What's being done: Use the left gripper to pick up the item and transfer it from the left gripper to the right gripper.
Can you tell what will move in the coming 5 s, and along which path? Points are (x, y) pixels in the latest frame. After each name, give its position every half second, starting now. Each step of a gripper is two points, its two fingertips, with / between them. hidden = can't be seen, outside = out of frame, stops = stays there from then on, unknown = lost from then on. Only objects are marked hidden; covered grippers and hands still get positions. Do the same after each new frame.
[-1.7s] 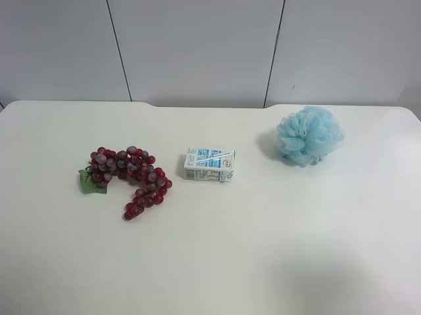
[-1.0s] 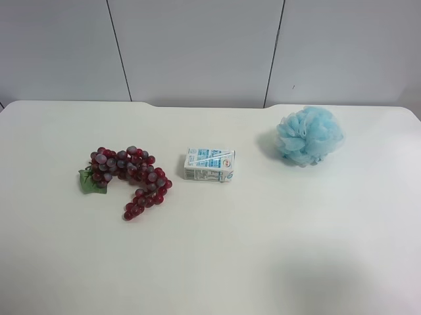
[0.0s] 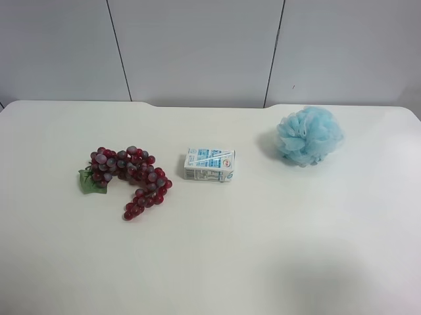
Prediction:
bunch of red grapes: (130, 176) (130, 176) (130, 176) (130, 176) (134, 173) (132, 176) (128, 167) (123, 154) (131, 128) (139, 102) (187, 109)
left gripper: outside outside (68, 167)/(120, 136) (88, 178)/(132, 146) (107, 186)/(140, 153) (108, 181)/(132, 158) (106, 162)/(123, 146) (105, 140)/(116, 128) (125, 116)/(131, 105) (145, 93)/(146, 82) (197, 105)/(196, 92)

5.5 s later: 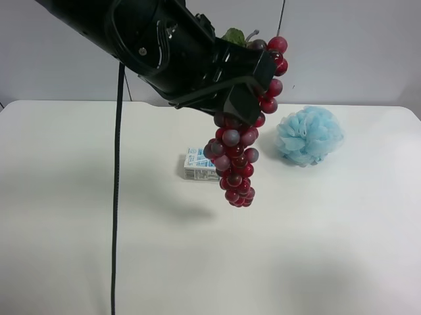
bunch of red grapes: (242, 124) (244, 125) (248, 123) (260, 112) (258, 111) (256, 110) (252, 126) (244, 136) (242, 136) stops
left gripper: (253, 125)/(252, 110) (258, 123)/(256, 108) (264, 119)/(262, 104) (273, 109)/(269, 96) (271, 104)/(268, 93) (271, 101)/(268, 90) (282, 85)/(220, 93) (247, 41)/(180, 54) outside outside outside
right gripper: outside outside (296, 167)/(343, 126) (219, 189)/(268, 138) (219, 180)/(262, 139) (228, 165)/(244, 150) (230, 156)/(243, 146) (229, 165)/(241, 154) stops

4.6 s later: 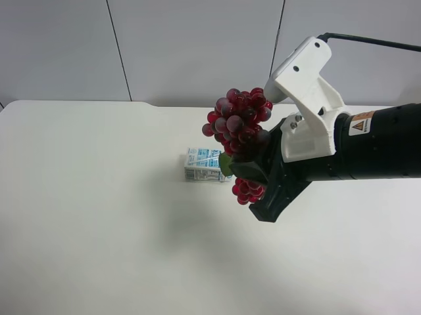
bunch of red grapes: (240, 136) (240, 136) (241, 144) (276, 188) (288, 192) (298, 194) (304, 197) (291, 213) (282, 225) (280, 228) (280, 228)
right gripper: (229, 167)/(241, 156) (229, 167)/(241, 156) (230, 173)/(241, 162) (269, 212)/(279, 200) (281, 214)/(289, 202) (291, 215)/(299, 203) (298, 217)/(306, 205) (291, 231)/(301, 217) (295, 232)/(306, 213) (313, 198)/(350, 167) outside

